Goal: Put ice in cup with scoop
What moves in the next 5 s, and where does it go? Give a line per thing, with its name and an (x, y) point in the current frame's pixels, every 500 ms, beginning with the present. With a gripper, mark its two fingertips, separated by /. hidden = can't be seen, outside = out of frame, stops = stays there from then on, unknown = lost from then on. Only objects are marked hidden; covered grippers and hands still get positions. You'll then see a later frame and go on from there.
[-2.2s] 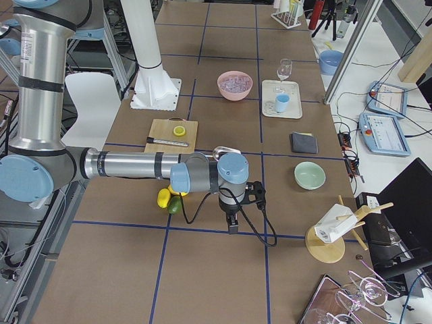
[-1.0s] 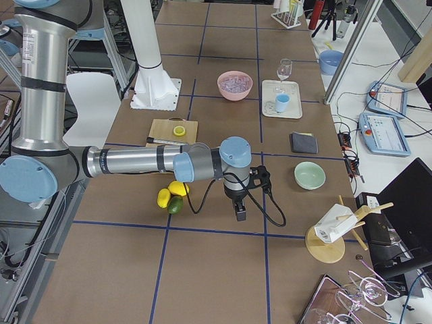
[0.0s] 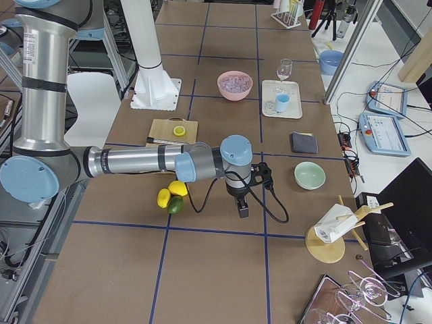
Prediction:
robot's left gripper: outside (264, 7)/(255, 12) (254, 33)/(242, 35) (248, 52)/(234, 52) (242, 68)/(228, 69) (241, 77)/(227, 78) stops
robot's right gripper: (236, 192)/(242, 214) (236, 189)/(242, 210) (236, 187)/(242, 209) (236, 187)/(243, 208) (237, 186)/(244, 207) (237, 186)/(244, 207) (238, 174)/(243, 195) (231, 147)/(233, 166) (222, 136)/(222, 153) (207, 140)/(208, 156) (199, 146)/(199, 161)

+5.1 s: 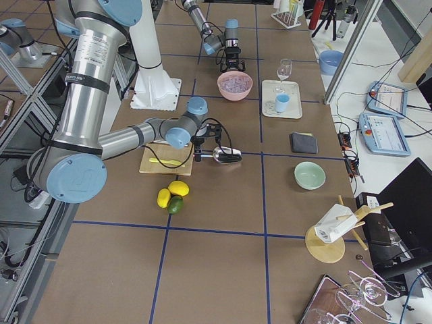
metal scoop: (223, 155) (223, 155) (223, 155) (223, 155) (226, 149) (228, 139) (228, 121) (227, 108) (226, 95) (226, 84) (225, 81)
robot's right gripper: (199, 146)/(199, 161) (198, 150)/(198, 164) (199, 150)/(199, 162) (199, 156)/(199, 159) (203, 150)/(203, 154) (205, 144)/(207, 147) (210, 136)/(213, 139) (212, 114)/(215, 117) (208, 96)/(211, 97) (210, 85)/(213, 86) (211, 81)/(215, 82)

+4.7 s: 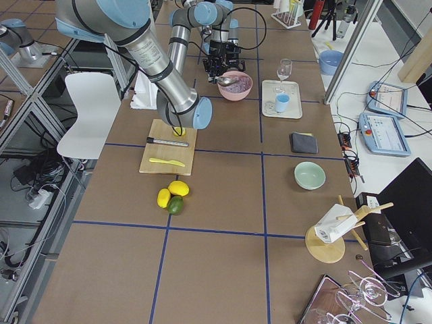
metal scoop: (225, 80) (225, 81) (225, 81) (226, 82) (227, 84) (229, 85) (231, 84) (233, 83) (235, 82) (236, 80) (237, 78)
robot's right gripper: (211, 82)/(214, 84) (211, 79)/(215, 80) (212, 78)/(215, 79) (212, 80)/(215, 81) (216, 83)/(219, 84) (217, 87)/(220, 88) (218, 91)/(221, 92) (217, 97)/(220, 98) (218, 97)/(220, 99) (216, 95)/(219, 97) (217, 91)/(219, 92)

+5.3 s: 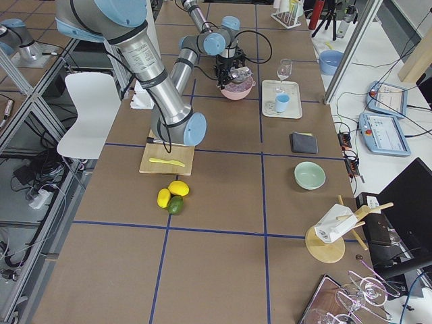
metal scoop: (238, 76) (251, 78) (263, 79) (269, 81) (270, 83) (270, 86) (271, 86) (272, 86) stops
robot's right gripper: (219, 88)/(221, 90) (227, 85)/(228, 87) (241, 84)/(242, 86) (247, 85)/(249, 87) (250, 90)/(252, 91) (251, 88)/(254, 89) (254, 88)/(257, 89) (255, 88)/(258, 89) stops

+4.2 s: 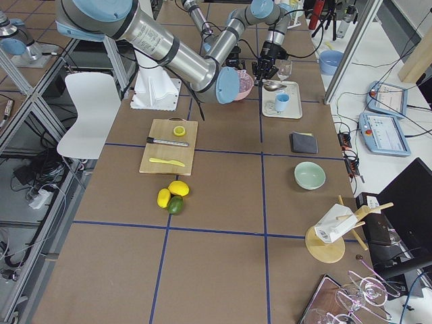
metal scoop: (272, 86) (273, 84) (274, 83) (265, 94) (253, 110) (242, 128) (231, 146) (228, 152) stops
robot's right gripper: (255, 87)/(259, 88) (255, 86)/(259, 87) (254, 83)/(257, 85) (244, 97)/(245, 99) (225, 110)/(226, 113) (211, 133)/(211, 136) (202, 147)/(202, 150) (202, 154)/(202, 158) (202, 154)/(202, 157) (203, 152)/(202, 158) (210, 142)/(208, 156)

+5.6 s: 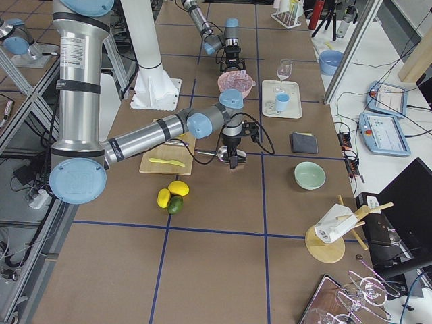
robot's left gripper: (240, 78)/(226, 79) (241, 78)/(226, 79) (244, 75)/(231, 76) (260, 61)/(247, 64) (276, 40)/(264, 45) (284, 12)/(273, 19) outside outside outside outside outside
robot's right gripper: (228, 151)/(231, 166) (235, 179)/(242, 198) (230, 202)/(237, 224) (228, 204)/(235, 226) (227, 205)/(233, 227) (226, 205)/(232, 228) (224, 206)/(230, 229) stops

